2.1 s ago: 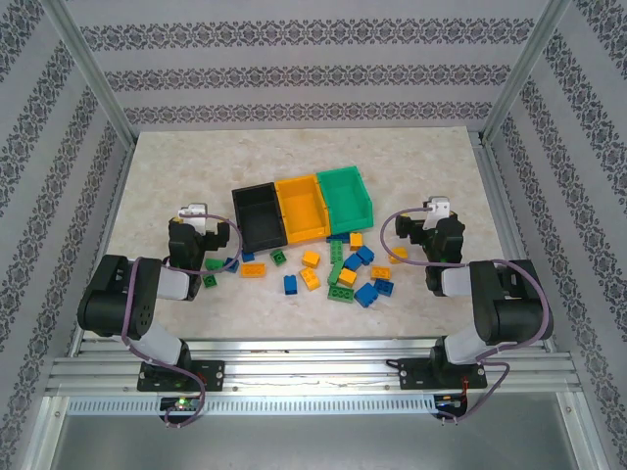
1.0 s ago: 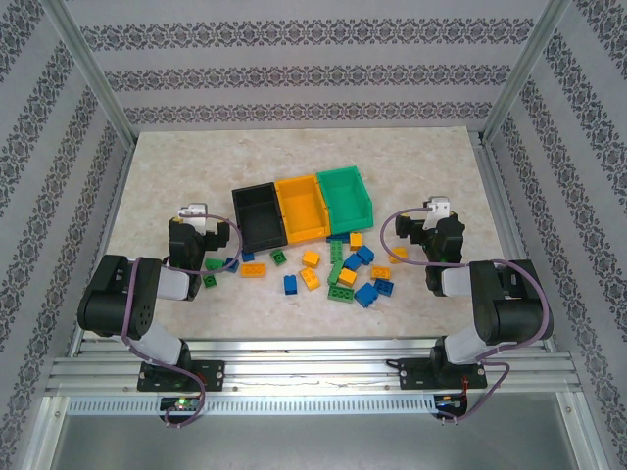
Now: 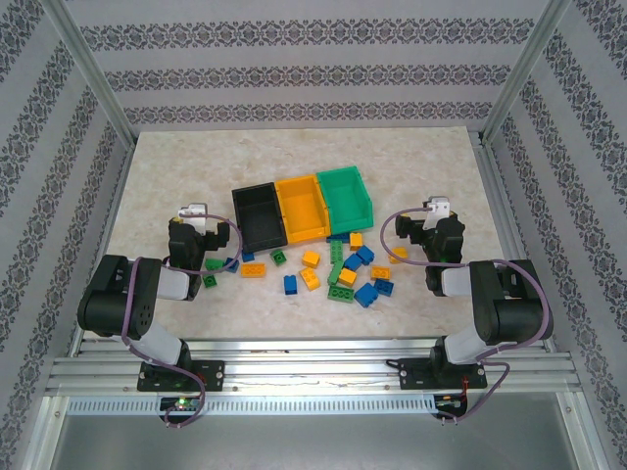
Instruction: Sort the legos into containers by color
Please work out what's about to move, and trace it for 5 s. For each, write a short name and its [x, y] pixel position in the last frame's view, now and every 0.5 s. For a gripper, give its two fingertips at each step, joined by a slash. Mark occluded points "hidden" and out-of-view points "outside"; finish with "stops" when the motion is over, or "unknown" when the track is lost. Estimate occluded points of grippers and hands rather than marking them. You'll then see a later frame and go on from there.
black bin: [260, 217] [260, 217] [260, 217] [260, 217] [259, 214] [259, 212] [257, 203] stops
small blue brick: [248, 256] [248, 256] [248, 256] [248, 255] [246, 252] [245, 250] [243, 240] [242, 235] stops
robot's left gripper: [186, 217]/[220, 218] [186, 217]/[220, 219] [178, 193]/[214, 192] [209, 211]/[238, 206] [220, 217]/[244, 210] [224, 202]/[245, 197] [232, 179]/[253, 175] [215, 182]/[245, 177] [191, 220]/[221, 211] [192, 214]/[220, 205] [196, 211]/[223, 202]
robot's right gripper: [404, 212]/[437, 211] [405, 210]/[439, 210] [419, 197]/[454, 203] [399, 203]/[425, 213] [368, 221]/[396, 224] [361, 226]/[392, 223] [367, 219]/[400, 217] [366, 222]/[398, 220] [363, 229]/[392, 234] [357, 252]/[374, 251] [357, 254]/[371, 253]

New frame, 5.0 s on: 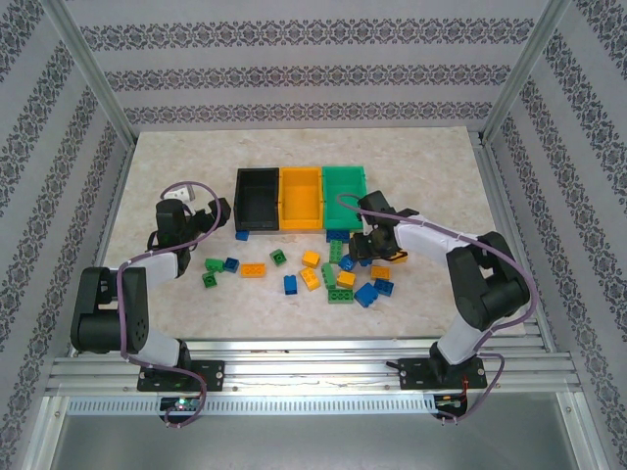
blue square brick: [364, 258] [356, 236] [347, 215] [338, 195] [334, 187] [334, 187] hidden hidden hidden [334, 187] [334, 187]
long green brick: [336, 252] [336, 252] [336, 252] [336, 252] [336, 252] [336, 252] [326, 241] [309, 222] [295, 208] [295, 210] hidden
robot's left gripper: [196, 211]/[223, 202] [205, 221]/[229, 209] [213, 220]/[239, 212] [213, 227]/[239, 217] stops
robot's right gripper: [357, 254]/[371, 253] [366, 257]/[375, 257] [345, 192]/[361, 193] [353, 230]/[369, 231] [328, 251]/[345, 249] [326, 252]/[340, 250] [329, 247]/[337, 246] [299, 195]/[311, 194] [308, 219]/[324, 217] [295, 257]/[311, 250] [296, 257]/[310, 249]

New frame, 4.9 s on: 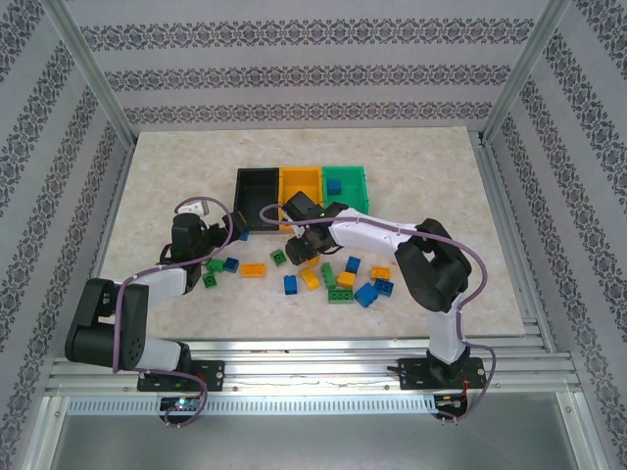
yellow square brick: [311, 258] [311, 258] [309, 253] [287, 233] [264, 212] [252, 198] [255, 195] stops
robot's left gripper: [211, 226]/[238, 216] [208, 226]/[235, 216] [208, 227]/[234, 217] [207, 226]/[234, 217] [202, 233]/[228, 220] [208, 234]/[231, 221] [209, 227]/[233, 217] [227, 245]/[251, 242] [226, 235]/[251, 236] [235, 230]/[249, 231] [235, 234]/[246, 234]
robot's right gripper: [296, 257]/[310, 249] [295, 257]/[311, 248] [303, 255]/[320, 246] [307, 260]/[316, 255] [257, 190]/[270, 186] [269, 214]/[287, 208] [296, 222]/[314, 216] [311, 232]/[328, 226] stops

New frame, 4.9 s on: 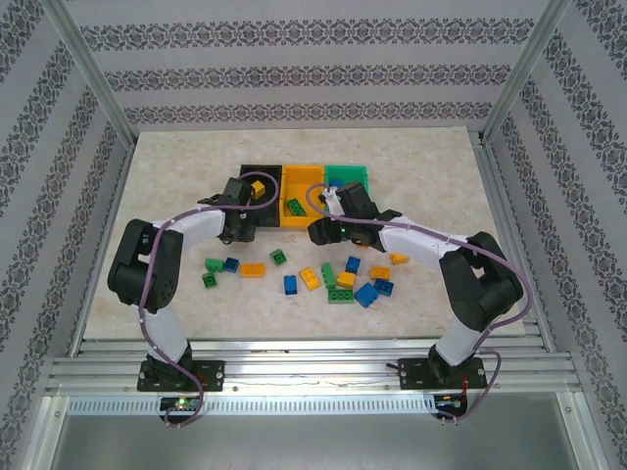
black bin: [261, 196] [258, 203] [252, 208] [247, 205] [241, 207] [239, 206] [240, 207] [237, 209] [236, 206] [232, 203] [230, 200]
yellow bin: [303, 196] [302, 199] [295, 204] [291, 204] [285, 205] [283, 205] [284, 205] [280, 206] [279, 204] [275, 199] [273, 195]
green bin: [347, 197] [346, 196] [339, 200] [334, 201] [328, 203] [326, 203] [327, 203] [324, 203] [323, 202] [319, 195] [316, 189]
blue square brick: [336, 186] [333, 187] [326, 190] [323, 191] [318, 193] [317, 194] [317, 194] [314, 193] [312, 191] [308, 185] [305, 181]
long green brick: [296, 208] [296, 211] [289, 215] [285, 215] [279, 218] [278, 217] [279, 217] [276, 218] hidden hidden hidden
yellow square brick: [257, 189] [254, 199] [247, 201] [243, 199] [238, 200] [236, 199] [237, 199] [234, 201] [233, 200] [229, 196] [227, 193]
robot's left gripper: [236, 233]/[246, 233] [234, 241]/[243, 242] [228, 247]/[236, 248] [216, 242]/[224, 245] [211, 246]/[219, 248] [222, 240]/[230, 239] [221, 244]/[229, 244] [215, 250]/[224, 250] [221, 245]/[230, 246] [224, 242]/[233, 242] [217, 241]/[236, 240]
robot's right gripper: [312, 231]/[329, 225] [312, 230]/[328, 224] [312, 233]/[328, 227] [312, 236]/[328, 231] [312, 237]/[328, 231] [312, 235]/[329, 229] [312, 236]/[329, 230] [308, 236]/[324, 230] [256, 233]/[271, 228] [251, 219]/[265, 219] [250, 214]/[264, 215]

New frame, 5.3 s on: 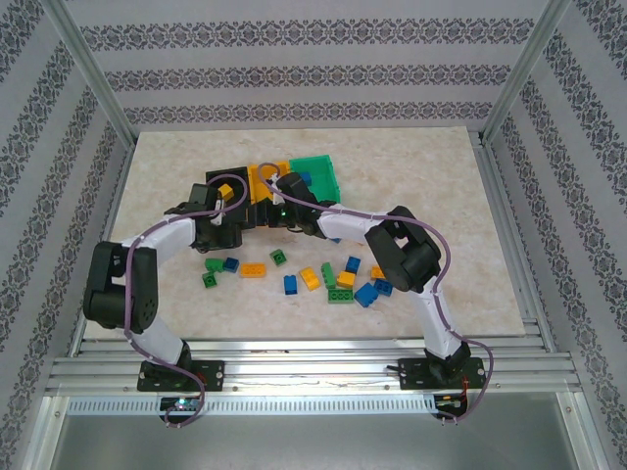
long green brick: hidden hidden [268, 201] [265, 193] [266, 193] [266, 190] stops
robot's left gripper: [216, 243]/[235, 241] [221, 238]/[235, 237] [226, 239]/[235, 238] [223, 241]/[236, 237] [209, 238]/[225, 233] [213, 229]/[227, 224] [187, 235]/[203, 225] [181, 232]/[196, 222] [184, 231]/[198, 221] [194, 227]/[208, 218] [200, 229]/[214, 221]
robot's right gripper: [251, 215]/[265, 215] [251, 215]/[265, 215] [253, 215]/[267, 215] [257, 214]/[271, 215] [258, 225]/[273, 223] [245, 244]/[261, 238] [222, 247]/[240, 240] [224, 250]/[240, 243] [236, 253]/[251, 247] [247, 252]/[254, 250] [269, 214]/[276, 213]

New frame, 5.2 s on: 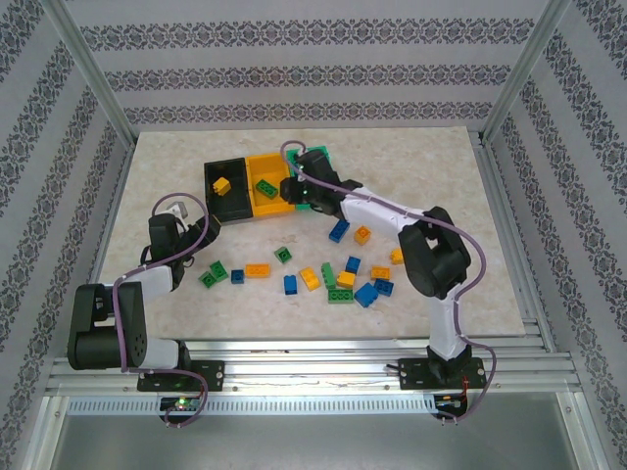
long blue brick: [339, 230] [339, 230] [339, 230] [336, 226] [333, 223] [331, 221] hidden [308, 182] stops
robot's left gripper: [201, 229]/[215, 221] [206, 229]/[220, 221] [211, 230]/[225, 223] [213, 231]/[227, 223] [213, 231]/[227, 224] [213, 232]/[227, 225] [214, 232]/[228, 225] [214, 230]/[228, 223] [211, 227]/[226, 220] [192, 234]/[207, 223] [187, 233]/[201, 222]
robot's right gripper: [285, 188]/[292, 188] [307, 172]/[321, 173] [321, 205]/[337, 205] [330, 227]/[350, 228] [322, 223]/[341, 222] [328, 223]/[337, 222] [323, 201]/[333, 201] [312, 188]/[331, 187] [343, 223]/[364, 222] [349, 230]/[370, 228] [345, 232]/[358, 230]

